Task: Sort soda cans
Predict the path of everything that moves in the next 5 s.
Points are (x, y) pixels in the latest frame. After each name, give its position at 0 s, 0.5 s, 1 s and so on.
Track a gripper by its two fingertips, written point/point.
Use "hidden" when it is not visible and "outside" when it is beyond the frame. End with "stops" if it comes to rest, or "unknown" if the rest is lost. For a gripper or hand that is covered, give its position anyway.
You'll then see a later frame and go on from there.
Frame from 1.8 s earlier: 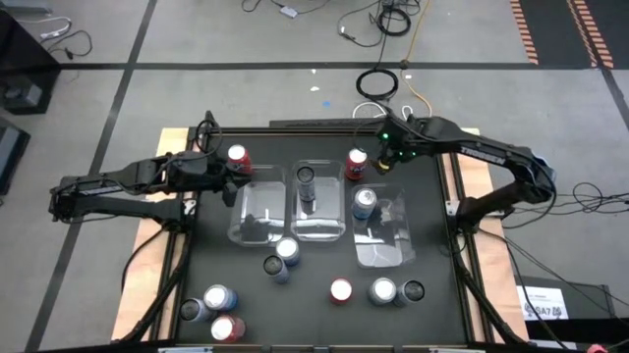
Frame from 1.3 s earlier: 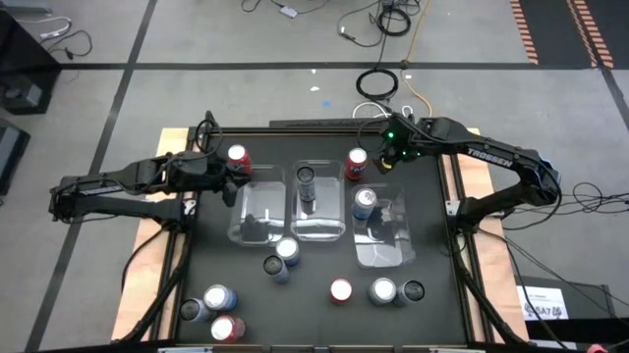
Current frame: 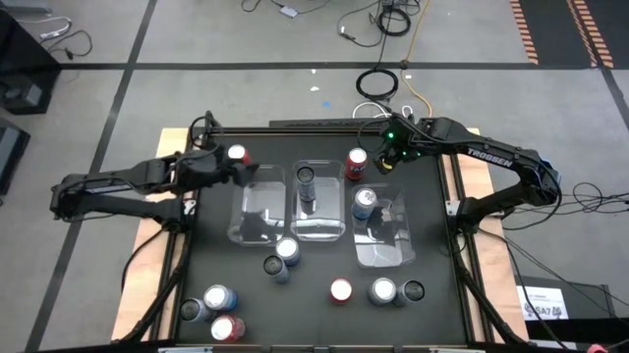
red soda can: (239, 160) (239, 160) (239, 160) (239, 160) (239, 160) (239, 160) (239, 159) (243, 140) (254, 169) (270, 185) (274, 188)
robot's left gripper: (244, 159)/(260, 163) (227, 146)/(247, 143) (233, 154)/(254, 154) (227, 141)/(249, 142) (228, 149)/(250, 152) (229, 154)/(250, 157) (229, 152)/(247, 155) (231, 135)/(248, 136) (241, 163)/(259, 166) (259, 179)/(278, 183) (263, 182)/(283, 186)

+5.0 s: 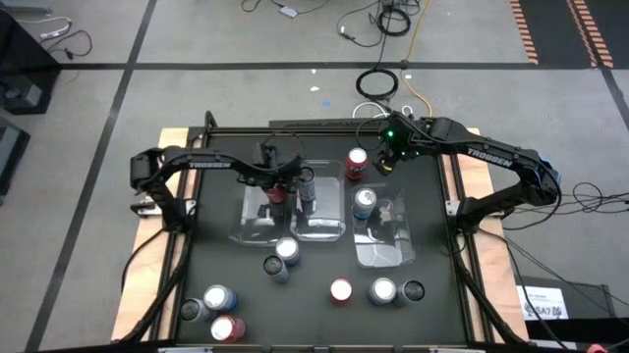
robot's left gripper: (263, 182)/(283, 186) (263, 182)/(283, 186) (263, 179)/(284, 183) (261, 179)/(285, 183) (255, 168)/(279, 170) (247, 165)/(271, 168) stops
robot's right gripper: (380, 158)/(394, 146) (381, 159)/(395, 147) (381, 159)/(395, 147) (378, 157)/(393, 145) (359, 167)/(371, 155) (350, 165)/(363, 154) (354, 157)/(367, 147) (352, 154)/(368, 140) (357, 147)/(378, 134) (353, 150)/(374, 138) (348, 155)/(367, 142)

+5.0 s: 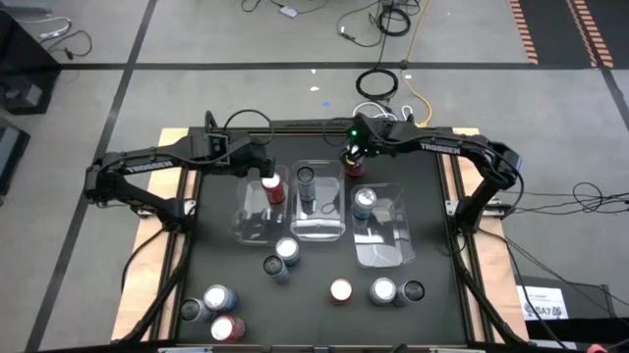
red soda can: (356, 162) (357, 162) (358, 162) (358, 161) (353, 171) (342, 197) (331, 222) hidden hidden hidden hidden
robot's left gripper: (245, 163)/(269, 166) (245, 163)/(269, 166) (245, 163)/(269, 166) (245, 163)/(269, 166) (244, 166)/(267, 171) (245, 162)/(266, 175) (242, 162)/(260, 179) (237, 163)/(254, 182) stops
robot's right gripper: (348, 156)/(367, 143) (350, 152)/(369, 140) (349, 159)/(367, 147) (352, 165)/(366, 155) (359, 156)/(372, 147) (367, 167)/(375, 153) (337, 228)/(341, 210) (312, 265)/(320, 245) (306, 278)/(316, 260) (306, 285)/(317, 265) (306, 288)/(317, 266)

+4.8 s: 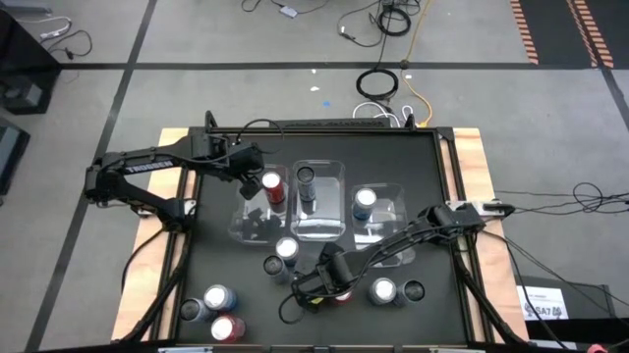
robot's left gripper: (236, 163)/(253, 182) (237, 164)/(253, 182) (237, 164)/(254, 183) (238, 164)/(255, 182) (247, 162)/(264, 179) (253, 159)/(271, 175) (255, 157)/(273, 173) stops
robot's right gripper: (307, 288)/(318, 267) (305, 283)/(316, 259) (326, 261)/(339, 239) (342, 229)/(356, 207) (373, 194)/(390, 178) (386, 183)/(398, 167) (392, 185)/(399, 168) (388, 191)/(392, 175) (386, 196)/(388, 183) (386, 191)/(387, 188) (386, 190)/(386, 189)

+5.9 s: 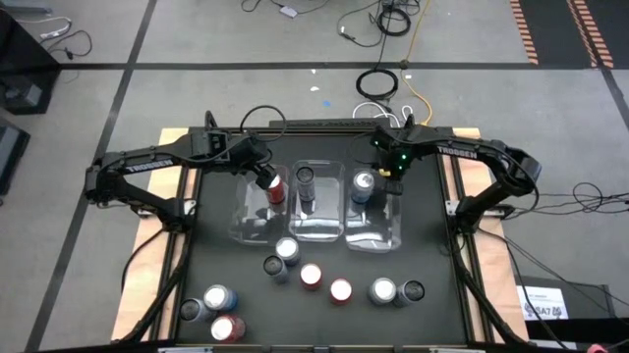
robot's left gripper: (254, 154)/(272, 170) (259, 152)/(278, 167) (261, 151)/(279, 166) (260, 151)/(279, 166) (260, 151)/(279, 166) (260, 151)/(279, 166) (260, 151)/(279, 166) (261, 151)/(279, 166) (264, 157)/(280, 174) (265, 157)/(282, 173) (271, 153)/(287, 169)
robot's right gripper: (387, 178)/(387, 177) (384, 172)/(384, 171) (385, 169)/(385, 169) (385, 170)/(385, 169) (385, 170)/(385, 169) (386, 170)/(386, 170) (389, 169)/(389, 164) (389, 163)/(392, 152) (401, 163)/(412, 159) (390, 186)/(399, 185) (382, 188)/(391, 185)

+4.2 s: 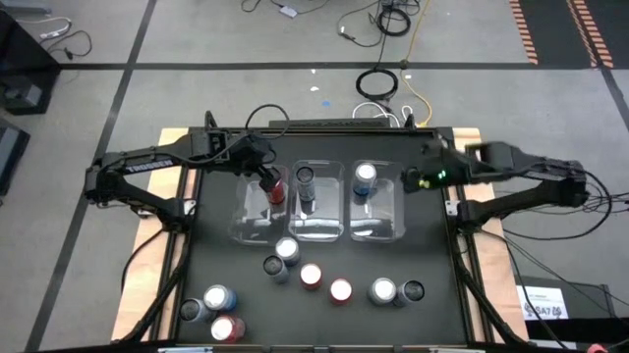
robot's left gripper: (264, 158)/(280, 174) (268, 155)/(285, 171) (270, 150)/(286, 168) (263, 164)/(276, 184) (248, 201)/(266, 218) (255, 207)/(275, 220) (260, 205)/(279, 221) (261, 206)/(277, 225) (260, 230)/(280, 244) (265, 265)/(288, 277) (265, 267)/(289, 277)
robot's right gripper: (400, 178)/(410, 176) (386, 188)/(395, 186) (380, 188)/(389, 183) (377, 192)/(386, 186) (375, 194)/(384, 187) (373, 194)/(381, 187) (371, 202)/(379, 194) (382, 217)/(389, 207) (412, 226)/(419, 214) (415, 232)/(420, 219) (416, 234)/(421, 221)

